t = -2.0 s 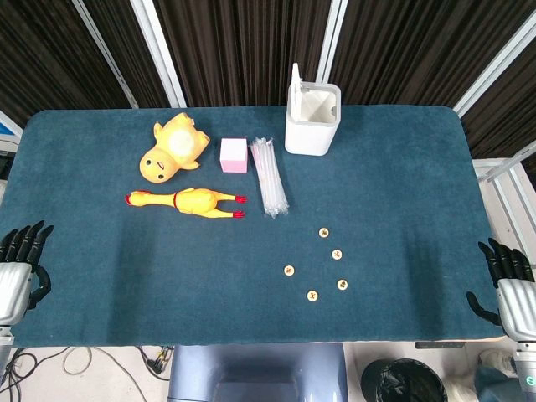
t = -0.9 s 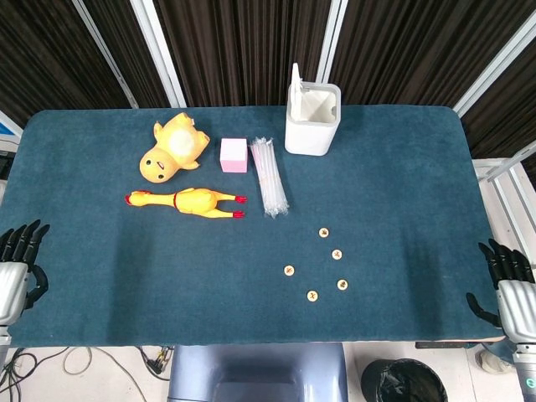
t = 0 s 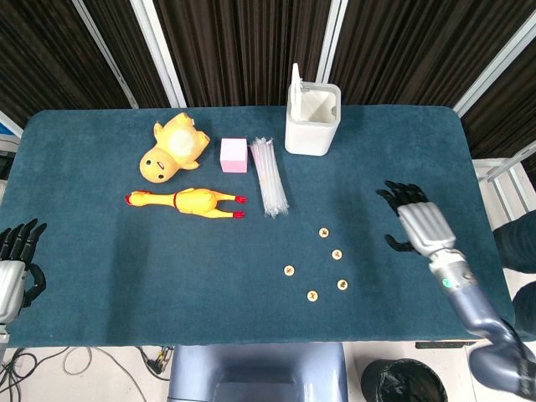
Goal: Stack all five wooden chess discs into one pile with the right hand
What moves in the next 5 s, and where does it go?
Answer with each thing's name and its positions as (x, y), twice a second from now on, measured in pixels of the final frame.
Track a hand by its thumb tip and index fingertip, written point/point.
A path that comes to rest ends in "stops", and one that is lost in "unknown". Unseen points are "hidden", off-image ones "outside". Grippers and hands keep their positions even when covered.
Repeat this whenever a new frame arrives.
right hand: (387, 237)/(377, 192) (341, 234)/(330, 203) (337, 239)/(329, 214) (329, 241)/(324, 223) (324, 240)/(320, 226) (322, 240)/(319, 226) (323, 239)/(320, 226) (325, 239)/(322, 227) (325, 239)/(322, 228) (326, 239)/(324, 227) (332, 242)/(329, 230)

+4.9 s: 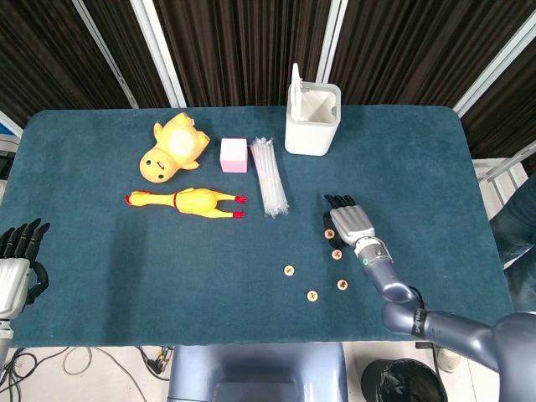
wooden chess disc: (329, 234) (341, 247) (341, 252) (338, 253) stops
right hand: (331, 240)/(327, 229) (343, 253)/(339, 241) (343, 258)/(339, 246) (340, 259)/(337, 247) (340, 259)/(336, 247) (339, 260)/(336, 248) (340, 260)/(337, 249) (340, 260)/(337, 248) (339, 260)/(335, 248) (340, 260)/(334, 244) (352, 263)/(341, 237)

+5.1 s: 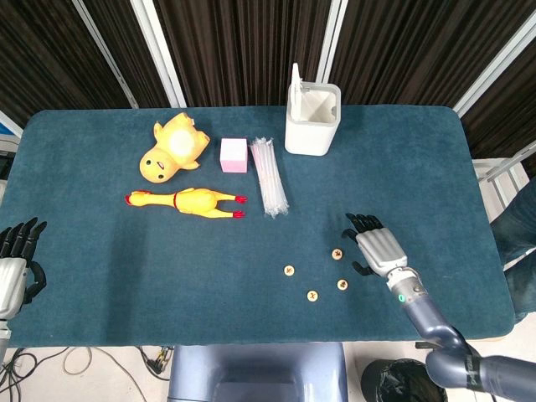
wooden chess disc: (343, 285) (343, 285) (343, 285) (343, 285) (343, 285) (343, 285) (343, 285) (343, 286) (343, 285) (342, 268) (339, 256)
right hand: (354, 264)/(343, 236) (358, 294)/(344, 266) (345, 296)/(333, 274) (343, 296)/(333, 277) (340, 294)/(333, 278) (342, 292)/(337, 279) (345, 291)/(341, 279) (345, 291)/(341, 280) (345, 291)/(341, 279) (344, 274)/(339, 262) (340, 263)/(335, 250)

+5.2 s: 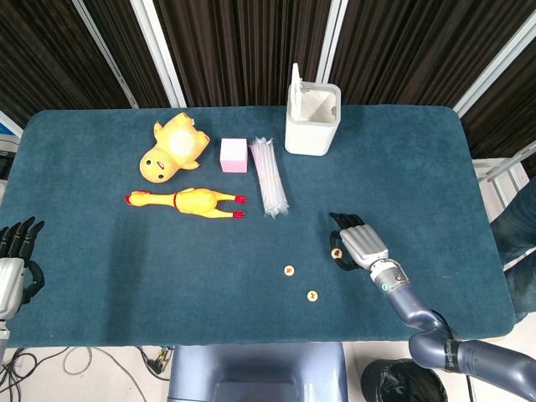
right hand: (338, 260)/(333, 247) (340, 260)/(335, 248) (341, 260)/(336, 248) (341, 260)/(336, 248) (340, 260)/(336, 248) (339, 260)/(335, 247) (339, 260)/(334, 246) (331, 269)/(323, 253) (320, 281)/(308, 260) (309, 283)/(297, 262) (297, 280)/(287, 260)

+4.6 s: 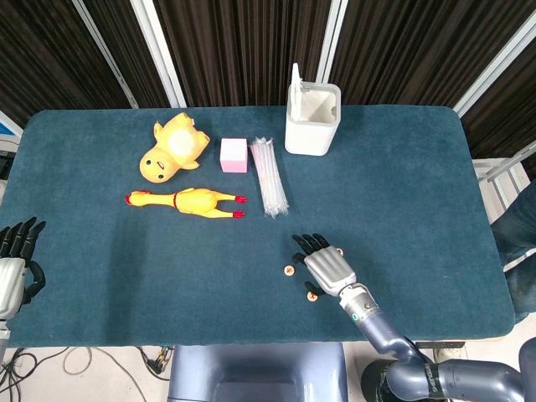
wooden chess disc: (289, 271) (289, 271) (289, 271) (289, 271) (290, 272) (290, 273) (293, 268) (317, 251) (335, 252) stops
right hand: (307, 283)/(295, 262) (295, 279)/(285, 260) (292, 279)/(283, 261) (293, 279)/(286, 264) (292, 278)/(287, 266) (291, 279)/(287, 267) (295, 274)/(291, 262) (319, 258)/(314, 245) (337, 259)/(332, 246) stops

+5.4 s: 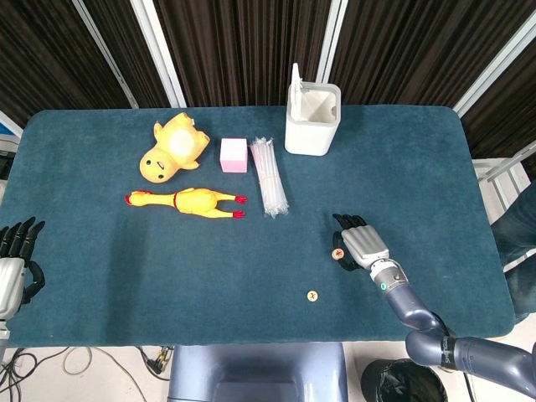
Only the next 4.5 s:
right hand: (340, 260)/(336, 247) (339, 260)/(334, 246) (339, 260)/(331, 242) (337, 281)/(323, 256) (323, 307)/(307, 282) (317, 306)/(301, 281) (316, 305)/(304, 286) (318, 304)/(308, 289) stops

